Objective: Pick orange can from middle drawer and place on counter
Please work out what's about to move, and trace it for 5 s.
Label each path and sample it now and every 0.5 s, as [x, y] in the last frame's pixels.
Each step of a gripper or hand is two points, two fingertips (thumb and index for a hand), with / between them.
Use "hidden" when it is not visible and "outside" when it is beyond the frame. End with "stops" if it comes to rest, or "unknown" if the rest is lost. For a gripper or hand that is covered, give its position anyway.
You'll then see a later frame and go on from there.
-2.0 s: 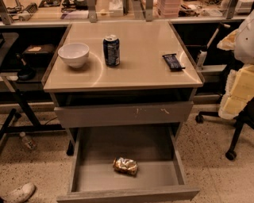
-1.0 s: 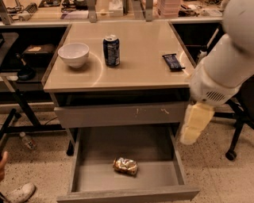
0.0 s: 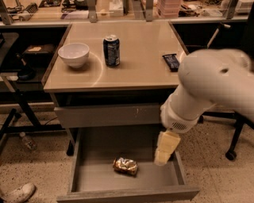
robot gripper with yellow fingers: [159, 163]/[161, 109] [142, 165]/[147, 122] [135, 166]/[142, 126] [130, 171]/[137, 134] [127, 175]/[135, 140] [126, 178]/[132, 146] [125, 180]/[132, 149] [124, 179]/[131, 150] [122, 180]/[129, 153] [121, 182]/[128, 155] [119, 184]/[127, 158]
human hand: outside outside outside [1, 141]/[0, 148] [0, 147]/[0, 157] outside [0, 148]/[0, 154] [2, 140]/[0, 147] [5, 137]/[1, 145] [7, 138]/[4, 145] [7, 146]/[11, 149]

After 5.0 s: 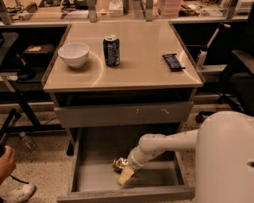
orange can: [125, 166] [125, 167] [124, 168] [124, 167] [126, 164] [128, 160] [129, 155] [131, 146] [132, 142] [134, 136] [138, 119]
robot gripper with yellow fingers: [119, 184]/[127, 158] [120, 181]/[127, 160] [121, 178]/[126, 162] [123, 175]/[127, 163] [125, 172]/[129, 159] [126, 167]/[131, 155] [127, 162]/[133, 149] [130, 154]/[135, 139] [131, 150]/[137, 135] [132, 145]/[138, 129] [136, 129]/[142, 112]

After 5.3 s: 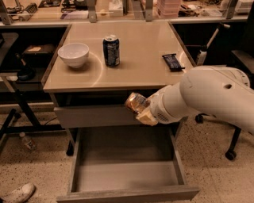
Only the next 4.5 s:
orange can: [140, 108] [143, 101] [146, 85] [150, 68] [146, 60] [140, 56] [138, 59] [139, 62] stops
robot gripper with yellow fingers: [138, 118]/[145, 101] [140, 110]/[147, 93] [144, 95]/[151, 78] [148, 77]/[154, 61] [144, 68]/[150, 53] [137, 63]/[143, 49] [135, 66]/[141, 52] [136, 69]/[142, 56] [137, 70]/[143, 56] [137, 72]/[144, 54]

